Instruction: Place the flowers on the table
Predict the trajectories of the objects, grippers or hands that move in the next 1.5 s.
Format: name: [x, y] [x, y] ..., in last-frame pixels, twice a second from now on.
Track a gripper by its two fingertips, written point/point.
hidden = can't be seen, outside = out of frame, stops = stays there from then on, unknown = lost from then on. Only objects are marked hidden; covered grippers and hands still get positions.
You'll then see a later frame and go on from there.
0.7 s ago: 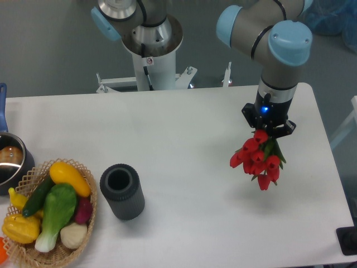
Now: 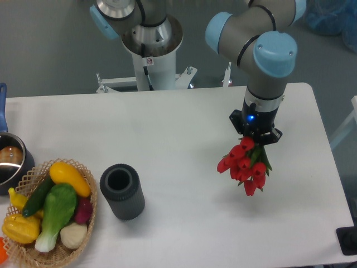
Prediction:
red tulip bouquet: [247, 162] [224, 175] [214, 177] [209, 179]
black robot gripper: [250, 143]/[259, 147] [227, 153]/[240, 160] [219, 154]/[243, 168] [214, 154]/[244, 172]

